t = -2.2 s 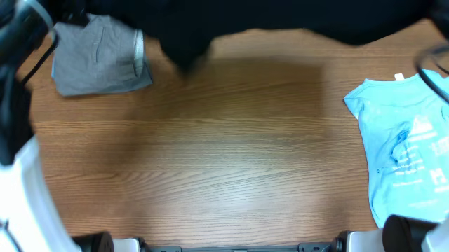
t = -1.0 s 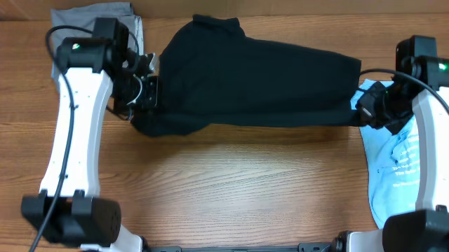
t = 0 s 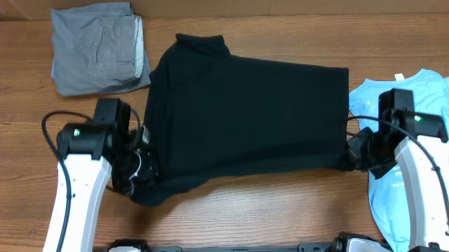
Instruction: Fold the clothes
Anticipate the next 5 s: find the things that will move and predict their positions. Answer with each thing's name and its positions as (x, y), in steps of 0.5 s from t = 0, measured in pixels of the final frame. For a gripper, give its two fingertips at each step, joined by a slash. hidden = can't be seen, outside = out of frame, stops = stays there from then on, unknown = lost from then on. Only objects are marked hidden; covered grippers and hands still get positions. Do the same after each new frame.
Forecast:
black t-shirt: (240, 117) (238, 125) stops
robot's left gripper: (157, 179)/(157, 179) (158, 204)/(161, 203) (150, 205)/(173, 194) (152, 215)/(176, 201) (156, 212)/(177, 199) (158, 209)/(175, 198) (167, 202)/(168, 202) (167, 208)/(167, 208) stops
robot's right gripper: (352, 162)/(352, 163) (356, 169)/(357, 170) (346, 154)/(372, 185) (347, 149)/(372, 180) (347, 147)/(372, 177) (347, 147)/(372, 177) (345, 148)/(370, 178) (335, 160)/(358, 188) (326, 167)/(341, 186) (337, 170)/(349, 190) (335, 176)/(344, 193)

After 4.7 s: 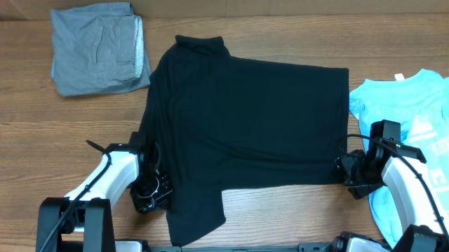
black t-shirt: (237, 128) (237, 128) (237, 128) (237, 128) (238, 131) (239, 133) (246, 140) stops
robot's left gripper: (167, 208)/(167, 208) (167, 208)/(167, 208) (167, 208)/(167, 208) (167, 208)/(167, 208) (167, 208)/(167, 208) (166, 207)/(166, 207) (163, 201)/(163, 200) (164, 197)/(164, 197) stops
robot's right gripper: (337, 169)/(349, 189) (336, 178)/(342, 189) (336, 179)/(341, 189) (335, 176)/(343, 191) (339, 178)/(343, 186) (340, 191)/(340, 191) (343, 202)/(343, 202) (345, 195)/(351, 207) (338, 191)/(344, 205) (332, 204)/(337, 216) (334, 208)/(339, 219)

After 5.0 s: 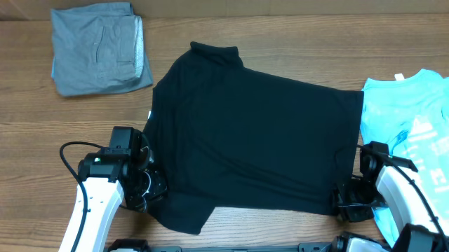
black t-shirt: (247, 142) (247, 142) (247, 142) (247, 142) (247, 142) (252, 138) (256, 134) stops
robot's left gripper: (164, 194)/(164, 194) (164, 193)/(164, 193) (164, 193)/(164, 193) (164, 193)/(164, 192) (164, 193)/(165, 192) (164, 192)/(164, 192) (159, 162)/(160, 162) (163, 137)/(164, 137) (174, 121)/(179, 118) (173, 122)/(186, 116) (181, 128)/(181, 128)
robot's right gripper: (334, 208)/(339, 219) (335, 203)/(340, 217) (331, 209)/(335, 221) (331, 206)/(336, 222) (328, 202)/(331, 212) (328, 213)/(328, 213) (339, 211)/(339, 211) (340, 197)/(341, 197) (341, 173)/(346, 189) (334, 154)/(350, 185) (329, 161)/(341, 180)

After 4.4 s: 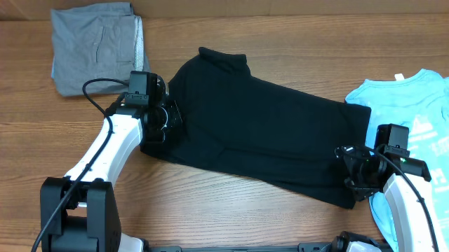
black t-shirt: (257, 131) (257, 131) (257, 131) (257, 131) (247, 131) (243, 127) (241, 127) stops
robot's left gripper: (174, 121)/(184, 117) (178, 126)/(184, 124) (180, 129)/(180, 129) (180, 135)/(180, 135) (153, 132)/(153, 132) (144, 134)/(148, 130) (141, 134)/(152, 123) (137, 136)/(160, 117) stops
robot's right gripper: (335, 156)/(350, 185) (328, 158)/(344, 181) (331, 174)/(334, 178) (328, 182)/(329, 184) (325, 185)/(326, 187) (332, 161)/(335, 165) (352, 125)/(353, 127) (344, 121)/(344, 121) (337, 127)/(337, 127) (335, 122)/(335, 122) (336, 107)/(336, 108)

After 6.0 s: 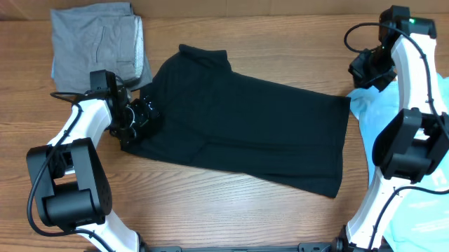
black t-shirt: (239, 124) (239, 123) (239, 119) (242, 116) (245, 115) (248, 117) stops
robot's left gripper: (139, 135)/(161, 114) (139, 136)/(161, 115) (139, 137)/(161, 116) (141, 133)/(163, 112) (161, 116)/(185, 101) (163, 118)/(189, 107) (162, 128)/(191, 117) (163, 130)/(191, 121) (174, 128)/(178, 127) (175, 111)/(175, 111) (170, 82)/(183, 77)
robot's right gripper: (356, 88)/(356, 88) (338, 127)/(338, 127) (333, 123)/(333, 123) (331, 100)/(331, 100) (356, 110)/(356, 110) (370, 86)/(385, 104) (348, 102)/(369, 120) (332, 126)/(360, 143) (323, 136)/(353, 153) (319, 143)/(348, 160) (317, 142)/(345, 159)

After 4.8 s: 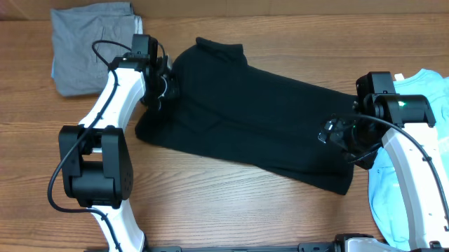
robot's left gripper: (176, 96)/(176, 96) (161, 85)/(189, 73) (165, 112)/(194, 102) (174, 117)/(202, 105) (177, 114)/(203, 103) (181, 112)/(197, 106) (186, 109)/(192, 107) (191, 91)/(193, 90) (191, 70)/(204, 63) (190, 90)/(210, 80) (200, 95)/(222, 87)
robot's right gripper: (319, 142)/(347, 159) (314, 142)/(343, 159) (302, 136)/(332, 153) stops

